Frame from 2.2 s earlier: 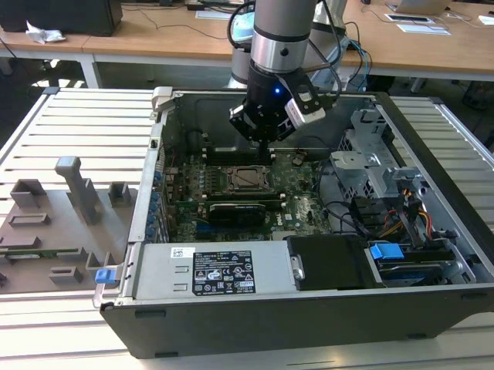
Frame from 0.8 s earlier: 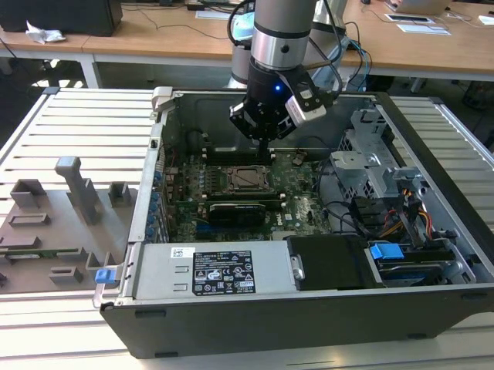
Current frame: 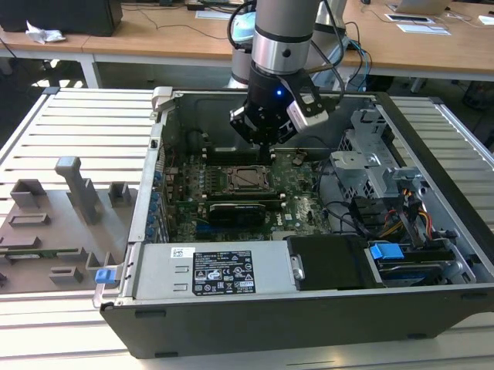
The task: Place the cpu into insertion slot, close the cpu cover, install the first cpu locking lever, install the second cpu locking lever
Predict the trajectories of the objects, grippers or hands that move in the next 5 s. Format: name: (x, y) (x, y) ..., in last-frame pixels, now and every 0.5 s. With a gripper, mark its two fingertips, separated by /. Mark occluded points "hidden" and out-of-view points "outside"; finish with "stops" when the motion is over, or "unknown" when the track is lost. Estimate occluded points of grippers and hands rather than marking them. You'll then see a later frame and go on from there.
gripper: (262, 159)/(261, 159) (262, 161)/(262, 161) (263, 164)/(262, 164) (263, 166)/(262, 166) (263, 170)/(262, 170) (262, 174)/(262, 174) (260, 180)/(260, 180) (256, 183)/(255, 183) (246, 188)/(246, 188) (242, 193)/(242, 193) (231, 193)/(230, 193)

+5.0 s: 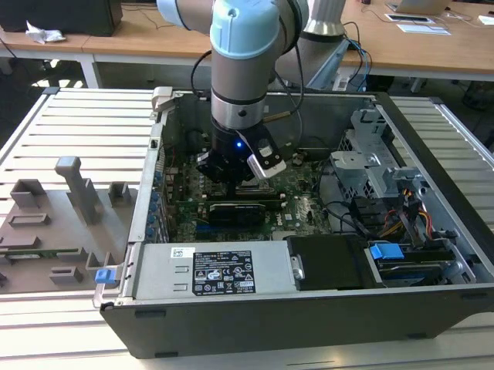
metal cpu locking lever: (221, 187) (221, 187) (221, 187) (221, 187) (223, 185) (225, 184) (232, 183) (244, 184) (247, 187) stops
gripper: (231, 193)/(230, 193) (223, 192)/(222, 192) (221, 191)/(220, 191) (221, 190)/(221, 190) (221, 189)/(221, 189) (222, 183)/(222, 183) (233, 183)/(232, 183) (252, 182)/(252, 182) (261, 181)/(260, 181) (262, 178)/(261, 178) (263, 176)/(262, 176)

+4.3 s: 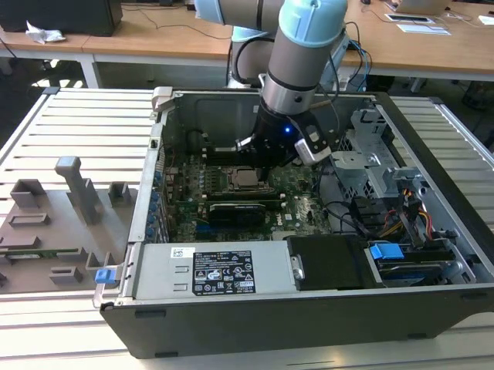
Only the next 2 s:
gripper: (262, 179)/(261, 179) (262, 178)/(262, 178) (263, 174)/(263, 174) (264, 167)/(264, 167) (266, 159)/(265, 159)

